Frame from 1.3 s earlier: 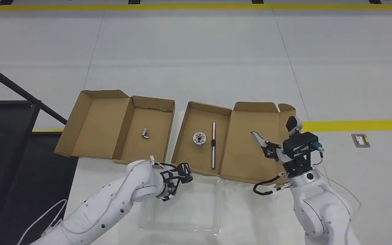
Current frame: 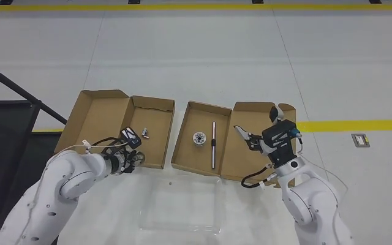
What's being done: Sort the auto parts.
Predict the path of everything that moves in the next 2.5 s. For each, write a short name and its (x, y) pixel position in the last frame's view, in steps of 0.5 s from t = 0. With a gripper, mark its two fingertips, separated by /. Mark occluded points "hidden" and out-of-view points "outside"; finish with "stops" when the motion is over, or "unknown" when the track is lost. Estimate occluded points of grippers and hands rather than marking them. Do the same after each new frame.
round metal part: (138, 159) (136, 144) (144, 146) (146, 148) (147, 151) (147, 153)
robot's left gripper: (136, 155)/(139, 158) (135, 141)/(138, 143) (143, 143)/(146, 146) (145, 145)/(147, 148) (143, 146)/(152, 155) (142, 129)/(156, 144)

